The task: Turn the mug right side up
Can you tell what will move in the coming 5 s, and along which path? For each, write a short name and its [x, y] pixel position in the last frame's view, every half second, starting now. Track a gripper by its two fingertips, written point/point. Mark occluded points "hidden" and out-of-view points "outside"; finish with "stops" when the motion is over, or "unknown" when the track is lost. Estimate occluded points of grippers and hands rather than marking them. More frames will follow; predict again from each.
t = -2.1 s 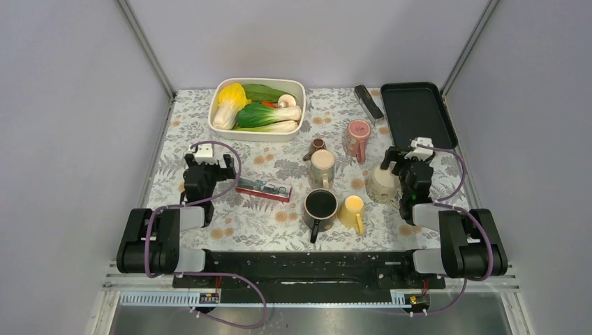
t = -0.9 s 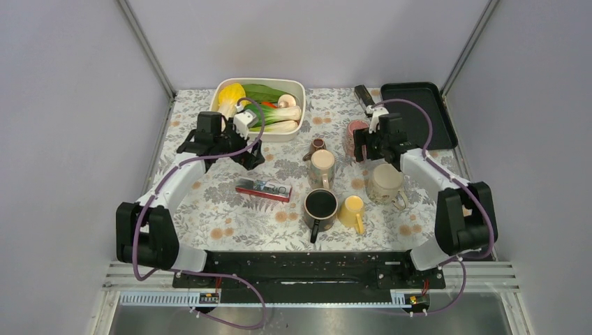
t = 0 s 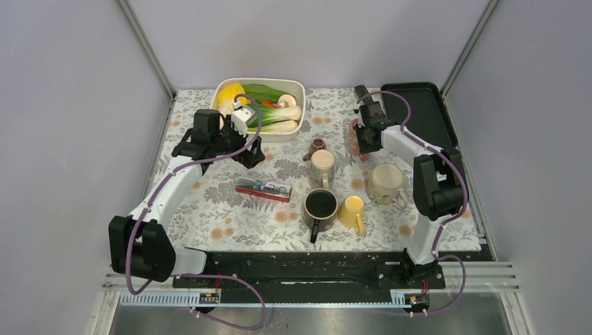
pink patterned mug: [358, 138] [352, 111] [337, 103] [326, 108] [321, 115] [312, 122] [297, 123] [280, 125] [280, 134] [286, 134] [315, 125]
robot's left gripper: [247, 142]/[265, 157] [247, 136]/[267, 149] [249, 98]/[269, 127] [244, 104]/[247, 124] [297, 114]/[294, 124] [303, 118]/[302, 121] [292, 125]/[291, 127] [260, 112]/[263, 114] [265, 128]/[268, 129] [270, 128]/[273, 129] [265, 120]/[288, 124]
robot's right gripper: [363, 152]/[366, 151] [359, 135]/[363, 134] [340, 122]/[343, 121] [329, 131]/[332, 131] [329, 138]/[330, 138] [315, 146]/[317, 146] [316, 136]/[332, 130] [332, 125]/[356, 119] [293, 129]/[315, 123] [290, 120]/[298, 117] [313, 122]/[314, 122]

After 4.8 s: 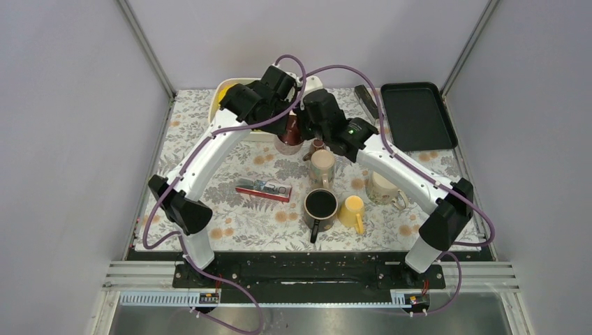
pink patterned mug: [290, 135] [354, 110] [422, 108] [431, 110] [431, 113] [433, 113] [434, 113] [434, 105] [433, 92] [433, 86] [433, 86]
robot's left gripper: [274, 129]/[281, 131] [254, 110]/[281, 115] [231, 128]/[257, 133] [222, 134]/[248, 137] [217, 133]/[244, 135] [217, 132]/[244, 134] [214, 130]/[241, 131] [209, 130]/[236, 130] [202, 124]/[229, 125] [204, 124]/[232, 125] [211, 138]/[237, 142]
robot's right gripper: [300, 124]/[302, 123] [362, 105]/[363, 105] [436, 107]/[438, 108] [445, 109]/[447, 109] [438, 109]/[449, 115] [442, 96]/[456, 103] [438, 131]/[438, 131] [430, 122]/[430, 122] [425, 105]/[425, 105] [424, 102]/[424, 104] [383, 89]/[402, 101]

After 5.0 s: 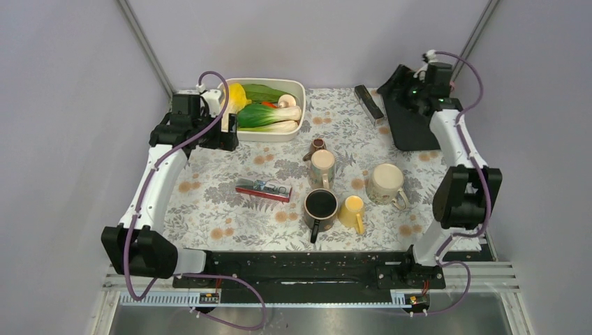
cream mug with green interior: [385, 183] [385, 183] [385, 183] [382, 181] [381, 149] [376, 124] [380, 133] [383, 122] [395, 97] [402, 89] [406, 83]
robot's left gripper: [211, 138]/[237, 142] [219, 140]/[244, 146] [226, 139]/[249, 147] [227, 139]/[250, 147] [244, 139]/[265, 149] [244, 117]/[258, 147] [316, 93]/[309, 117] [338, 116]/[337, 144] [356, 120]/[361, 142] [371, 101]/[379, 116] [371, 107]/[376, 119]
robot's right gripper: [380, 92]/[399, 102] [385, 173]/[408, 162] [392, 202]/[410, 187] [395, 197]/[398, 194] [390, 170]/[394, 169] [377, 144]/[380, 144] [370, 139]/[372, 140] [370, 127]/[371, 128] [384, 96]/[384, 97] [391, 88]/[390, 89] [397, 83]/[395, 84]

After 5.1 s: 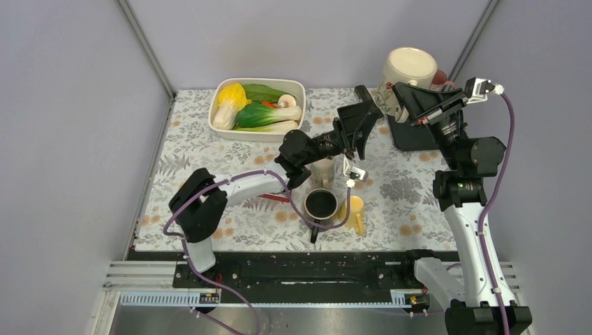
cream mug with green interior: [406, 82] [406, 81] [393, 92] [382, 101] [377, 106] [372, 111] [347, 107] [333, 139] [321, 154] [322, 160] [325, 162]
robot's left gripper: [374, 102]/[379, 114] [382, 86]/[392, 91] [380, 83]/[381, 83] [375, 98]/[375, 99] [368, 106]/[368, 107] [365, 105]/[365, 106] [343, 90]/[343, 92] [336, 121]/[336, 124] [333, 131]/[332, 133] [338, 138]/[336, 141] [339, 139]/[338, 142]
robot's right gripper: [397, 82]/[396, 83] [398, 82]/[397, 83] [402, 79]/[399, 81] [382, 96]/[381, 104] [374, 112]/[377, 123] [377, 124]/[385, 135] [386, 124]/[403, 129] [376, 134]/[394, 118] [379, 160]/[384, 132] [363, 164]/[364, 136] [354, 158]/[355, 137]

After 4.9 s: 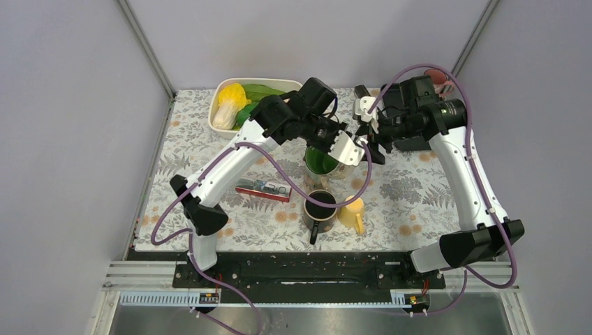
cream mug with green interior: [325, 162] [324, 161] [333, 161] [345, 154] [369, 141] [389, 109] [401, 88] [401, 91] [403, 95] [401, 91] [401, 89]
robot's left gripper: [339, 140]/[338, 142] [335, 137]/[334, 140] [337, 128]/[332, 138] [334, 111]/[324, 139] [318, 89]/[315, 121] [234, 87]/[256, 110] [193, 121]/[221, 131] [193, 118]/[221, 127] [192, 116]/[221, 125] [191, 113]/[220, 122] [205, 116]/[232, 127]
robot's right gripper: [355, 159]/[355, 136] [348, 155]/[348, 150] [353, 154]/[354, 149] [360, 149]/[362, 145] [380, 141]/[382, 138] [399, 109]/[402, 107] [409, 88]/[412, 87] [409, 94]/[412, 93] [413, 110]/[418, 108] [411, 98]/[417, 95] [405, 102]/[426, 93]

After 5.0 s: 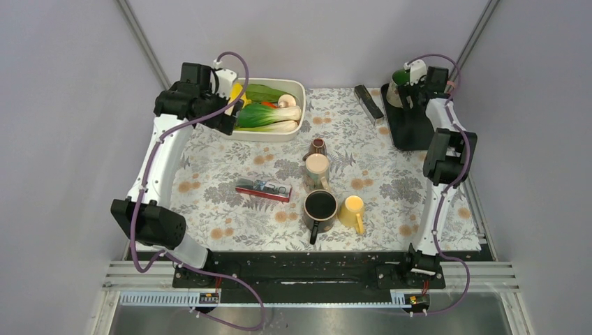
yellow mug: [352, 212] [352, 212] [352, 212] [352, 212] [357, 204] [355, 174] [343, 142] [338, 133] [335, 128] [330, 130] [324, 137]
robot's left gripper: [206, 116]/[232, 128] [228, 139]/[251, 151] [236, 148]/[258, 161] [235, 146]/[257, 159] [235, 146]/[257, 159] [241, 148]/[261, 164] [251, 121]/[256, 153] [310, 110]/[311, 127] [316, 121]/[319, 130] [323, 123]/[323, 123] [320, 127]/[320, 128]
robot's right gripper: [405, 102]/[426, 92] [374, 116]/[398, 105] [349, 210]/[373, 201] [349, 226]/[373, 223] [355, 218]/[358, 217] [352, 190]/[355, 189] [340, 162]/[342, 162] [335, 158]/[336, 157] [331, 152]/[332, 151] [327, 153]/[329, 153] [330, 151]/[340, 147]

